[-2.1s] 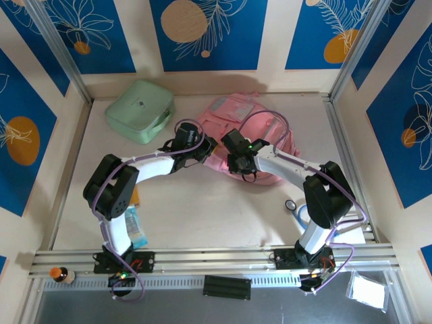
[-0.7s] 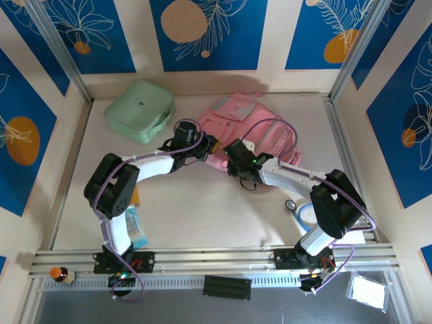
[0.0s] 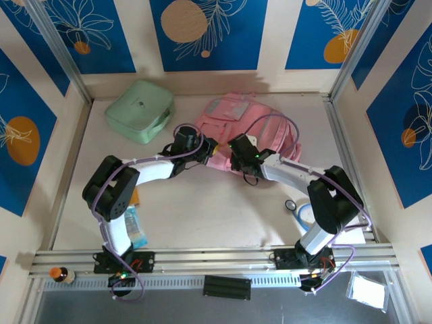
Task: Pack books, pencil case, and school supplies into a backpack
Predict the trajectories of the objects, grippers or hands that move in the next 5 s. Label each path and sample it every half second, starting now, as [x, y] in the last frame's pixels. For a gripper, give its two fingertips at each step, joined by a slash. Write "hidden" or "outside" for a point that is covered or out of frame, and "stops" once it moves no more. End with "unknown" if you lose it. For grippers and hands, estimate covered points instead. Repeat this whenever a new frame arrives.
pink backpack: [246, 135] [246, 135] [245, 135] [241, 134] [232, 133] [227, 132] [223, 132] [223, 132] [223, 132] [222, 132] [231, 135]
left gripper: [217, 152]/[215, 153] [219, 152]/[217, 153] [218, 152]/[217, 153] [213, 152]/[211, 155] [200, 153]/[195, 159] [202, 155]/[198, 159] [207, 157]/[205, 158] [207, 156]/[205, 158] [207, 156]/[206, 157] [207, 155]/[206, 157] [201, 151]/[198, 154]
right gripper: [233, 161]/[233, 163] [240, 162]/[240, 164] [248, 165]/[248, 167] [245, 165]/[245, 168] [225, 163]/[226, 169] [215, 161]/[216, 167] [212, 159]/[213, 166] [225, 161]/[226, 168] [233, 163]/[233, 168] [243, 158]/[243, 161] [237, 165]/[237, 167]

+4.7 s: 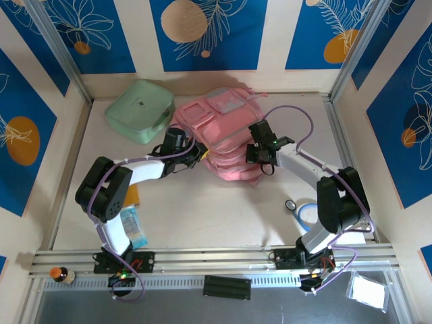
pink backpack: [222, 132] [235, 137] [233, 139] [233, 139] [233, 139] [233, 139] [234, 139] [234, 138] [233, 138] stops
left gripper: [207, 155]/[206, 157] [198, 150]/[194, 153] [182, 150]/[175, 158] [195, 155]/[189, 163] [198, 155]/[192, 163] [196, 155]/[192, 161] [200, 156]/[198, 159] [201, 156]/[200, 158] [200, 156]/[199, 157] stops
right gripper: [248, 155]/[248, 158] [232, 169]/[232, 172] [209, 163]/[210, 165] [208, 162]/[209, 165] [208, 162]/[209, 165] [209, 162]/[210, 165] [213, 164]/[214, 166] [224, 161]/[225, 163] [242, 154]/[242, 156] [259, 147]/[259, 149] [263, 138]/[265, 141]

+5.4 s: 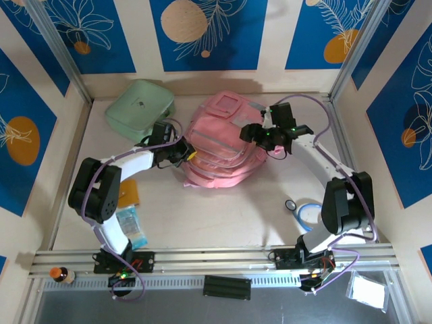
left gripper: [196, 155]/[194, 157] [196, 155]/[194, 157] [196, 155]/[194, 157] [196, 155]/[194, 157] [196, 155]/[194, 157] [199, 150]/[193, 157] [192, 152]/[183, 162] [216, 158]/[211, 168] [230, 162]/[227, 170] [231, 164]/[229, 169] [237, 167]/[235, 169]
right gripper: [243, 135]/[246, 143] [234, 138]/[236, 147] [236, 155]/[238, 163] [238, 159]/[240, 167] [239, 161]/[241, 167] [230, 164]/[232, 169] [230, 160]/[232, 168] [247, 151]/[253, 161] [255, 148]/[263, 158] [251, 147]/[261, 163] [247, 151]/[257, 164]

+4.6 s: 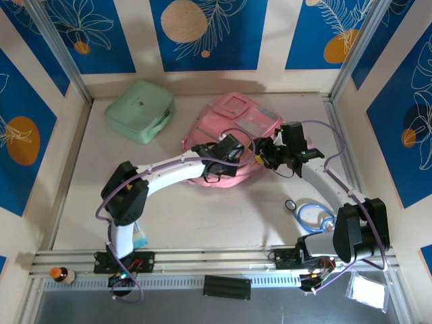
pink backpack: [234, 140] [236, 142] [237, 143] [238, 143] [239, 144] [244, 148] stops
left gripper: [231, 165]/[229, 169] [238, 167]/[237, 169] [230, 165]/[228, 167] [217, 162]/[216, 164] [205, 159]/[203, 161] [227, 167]/[222, 174] [227, 169]/[224, 172] [215, 161]/[214, 163] [207, 149]/[204, 159] [172, 169]/[164, 175] [137, 190]/[124, 191]
right gripper: [249, 146]/[260, 164] [246, 152]/[256, 163] [249, 152]/[258, 162] [254, 152]/[261, 161] [259, 152]/[265, 160] [254, 161]/[261, 171] [254, 161]/[258, 165] [255, 159]/[259, 164] [255, 155]/[265, 167] [247, 152]/[255, 162] [240, 148]/[246, 157]

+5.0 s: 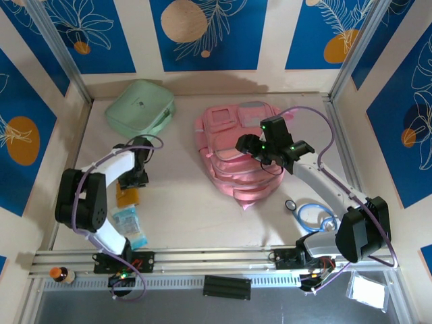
mustard yellow wallet: [128, 193] [142, 180] [157, 168] [171, 155] [173, 140] [178, 145] [177, 146] [186, 144] [227, 136] [266, 130] [272, 134]
left gripper: [137, 190]/[124, 191] [147, 176]/[138, 178] [157, 163]/[151, 165] [167, 150]/[165, 152] [169, 140]/[167, 143] [170, 144]/[168, 146] [170, 144]/[168, 146] [170, 140]/[162, 151] [198, 143]/[191, 157] [228, 149]/[225, 159] [228, 150]/[226, 157]
right gripper: [240, 148]/[246, 157] [223, 154]/[228, 164] [205, 160]/[211, 171] [188, 167]/[194, 178] [174, 165]/[181, 175] [182, 155]/[189, 166] [178, 152]/[182, 159] [190, 149]/[192, 152] [232, 142]/[234, 144] [268, 137]/[270, 139] [274, 140]/[276, 142]

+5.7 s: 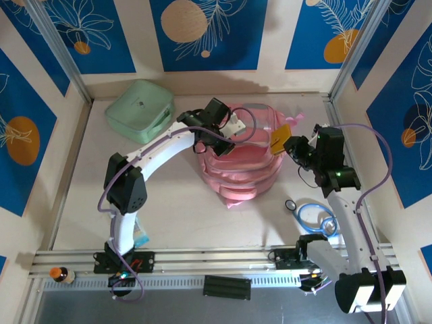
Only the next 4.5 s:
pink backpack: [241, 148] [244, 147] [247, 146] [248, 145] [248, 145] [248, 145] [248, 145] [248, 145] [247, 143] [246, 140]
mustard yellow wallet: [281, 139] [272, 140] [263, 142] [257, 143] [258, 143] [254, 142] hidden hidden hidden hidden
left gripper: [229, 151]/[227, 153] [237, 146]/[236, 148] [245, 141]/[244, 143] [251, 138]/[250, 140] [252, 138]/[250, 140] [251, 137]/[249, 139] [243, 138]/[242, 145] [231, 138]/[229, 148] [225, 139]/[222, 147] [224, 142]/[219, 149]
right gripper: [283, 144]/[285, 146] [274, 144]/[278, 149] [265, 144]/[270, 151] [263, 143]/[270, 155] [268, 144]/[276, 158] [258, 144]/[265, 153] [270, 147]/[278, 158] [276, 150]/[286, 163] [271, 153]/[280, 164] [267, 155]/[276, 164]

